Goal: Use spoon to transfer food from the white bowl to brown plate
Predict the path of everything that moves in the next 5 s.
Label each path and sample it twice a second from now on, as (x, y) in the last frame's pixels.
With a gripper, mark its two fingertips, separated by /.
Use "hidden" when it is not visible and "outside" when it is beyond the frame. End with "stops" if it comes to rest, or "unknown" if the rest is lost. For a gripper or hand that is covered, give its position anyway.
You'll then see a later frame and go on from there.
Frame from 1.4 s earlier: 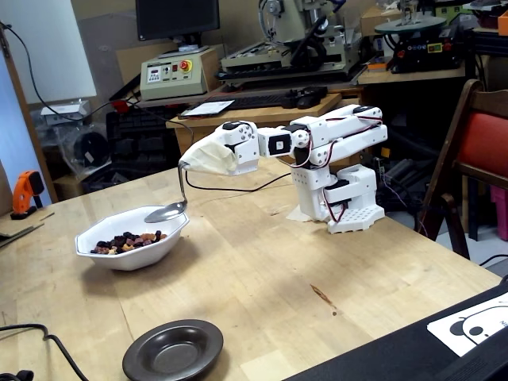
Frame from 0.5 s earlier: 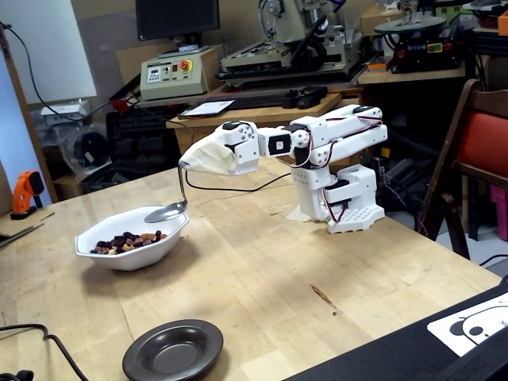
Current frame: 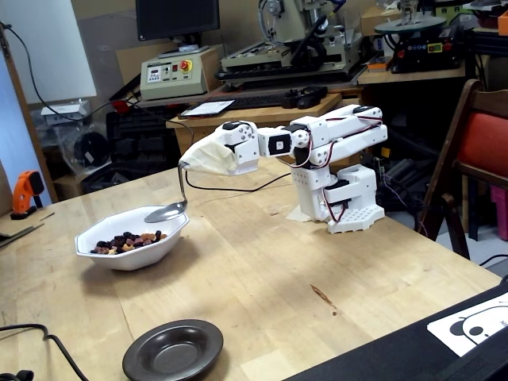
bent metal spoon: (171, 202) (171, 202) (171, 202) (168, 198) (161, 186) (153, 174) (146, 168) (141, 169) (136, 171) (137, 175) (144, 183)
taped white gripper: (182, 162)/(183, 167) (182, 162)/(183, 167) (182, 162)/(183, 167) (178, 157)/(180, 162) (169, 144)/(171, 149) (160, 131)/(162, 136) (153, 125)/(155, 131) (147, 131)/(150, 136) (142, 137)/(144, 142) (142, 146)/(145, 150) (151, 158)/(153, 163)

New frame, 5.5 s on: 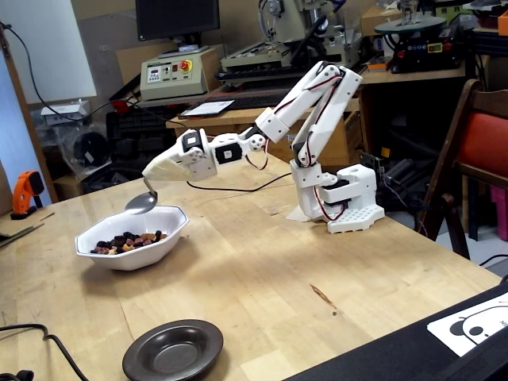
bent metal spoon: (144, 198) (141, 211) (143, 211) (129, 195) (129, 196) (131, 198) (137, 204) (144, 209) (144, 207) (153, 223) (152, 232)
taped white gripper: (144, 172)/(147, 177) (140, 187)/(142, 190) (141, 191)/(143, 195) (132, 172)/(135, 177) (136, 174)/(138, 179) (138, 177)/(140, 181) (144, 183)/(146, 187) (149, 188)/(152, 193) (150, 189)/(152, 194) (157, 206)/(160, 211) (159, 218)/(161, 223)

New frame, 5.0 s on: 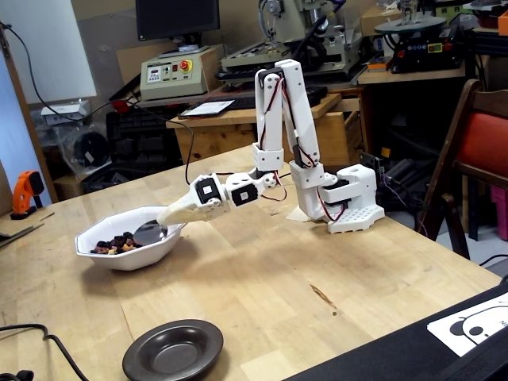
bent metal spoon: (152, 232) (152, 237) (152, 240) (150, 238) (150, 239) (149, 240) (149, 240) (135, 233) (131, 231) (133, 223) (138, 211)
portion of dried fruit pieces: (130, 244) (131, 245) (132, 246) (133, 247) (135, 248) (137, 249) (137, 249) (125, 243) (122, 241) (125, 234) (130, 222)
taped white gripper: (159, 218)/(161, 223) (158, 220)/(161, 225) (157, 218)/(159, 223) (154, 211)/(156, 216) (153, 209)/(156, 214) (153, 209)/(156, 214) (153, 209)/(156, 214) (140, 196)/(142, 201) (136, 193)/(138, 198) (136, 185)/(139, 190) (139, 172)/(142, 177)

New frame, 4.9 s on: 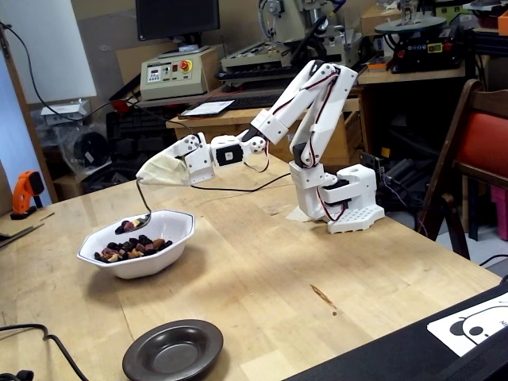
bent metal spoon: (137, 215) (141, 192) (151, 195) (170, 208) (183, 212) (186, 221) (183, 247) (174, 267) (164, 286) (161, 296) (156, 294)
portion of dried fruit pieces: (129, 226) (132, 203) (142, 207) (161, 222) (175, 229) (177, 238) (176, 263) (167, 283) (157, 302) (153, 312) (148, 309)
taped white gripper: (138, 176)/(141, 182) (145, 155)/(147, 160) (156, 154)/(159, 159) (175, 163)/(179, 167) (189, 166)/(193, 170) (192, 174)/(196, 179) (189, 200)/(193, 204) (180, 220)/(184, 224) (170, 237)/(174, 242) (167, 249)/(171, 253) (167, 250)/(171, 254)

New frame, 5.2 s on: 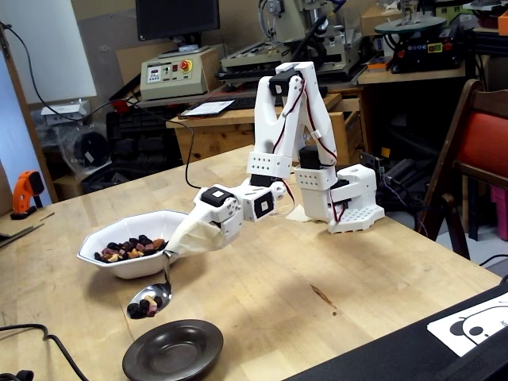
bent metal spoon: (153, 293) (148, 290) (144, 286) (146, 287) (179, 299) (170, 292) (165, 286) (166, 284) (161, 261) (157, 238) (152, 216)
portion of dried fruit pieces: (144, 307) (141, 304) (140, 300) (154, 326) (175, 335) (172, 333) (172, 362) stops
taped white gripper: (167, 249)/(171, 254) (165, 249)/(169, 254) (164, 248)/(168, 253) (167, 248)/(171, 253) (201, 256)/(207, 260) (198, 254)/(204, 259) (198, 253)/(203, 258) (196, 248)/(201, 253) (184, 220)/(189, 225) (172, 193)/(177, 198) (161, 168)/(165, 173)

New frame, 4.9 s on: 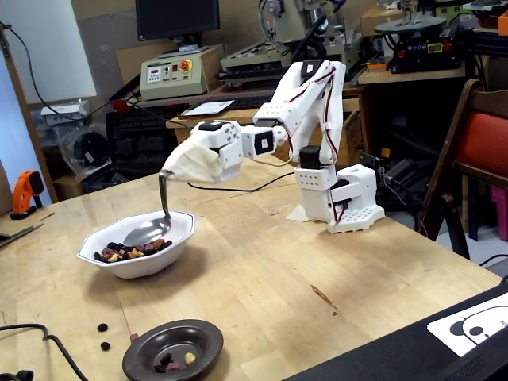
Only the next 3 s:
bent metal spoon: (153, 220) (146, 202) (155, 210) (162, 221) (159, 210) (157, 206) (156, 206)
taped white gripper: (163, 171)/(167, 175) (152, 160)/(156, 164) (159, 169)/(161, 174) (162, 179)/(164, 183) (165, 170)/(167, 174) (166, 166)/(168, 170) (166, 165)/(168, 170)

